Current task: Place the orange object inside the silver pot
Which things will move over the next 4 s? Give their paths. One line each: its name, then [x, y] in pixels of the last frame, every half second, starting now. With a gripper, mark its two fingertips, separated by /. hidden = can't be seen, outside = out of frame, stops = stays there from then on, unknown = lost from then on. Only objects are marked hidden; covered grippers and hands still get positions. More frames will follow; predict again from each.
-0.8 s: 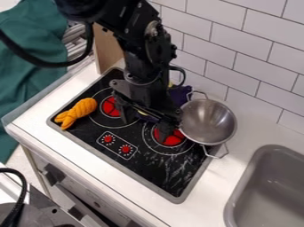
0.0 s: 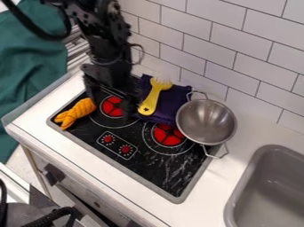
orange plush shrimp: [76, 112] [75, 113] [70, 116] [72, 114] [126, 95] [199, 92] [207, 98] [210, 111] [209, 122]
black robot gripper: [95, 104]/[127, 119] [74, 105]/[100, 120] [67, 109]/[86, 120] [71, 106]/[85, 113] [127, 85]/[142, 94] [198, 84]/[213, 95] [206, 92]/[221, 103] [202, 96]/[225, 110] [186, 89]/[219, 108]

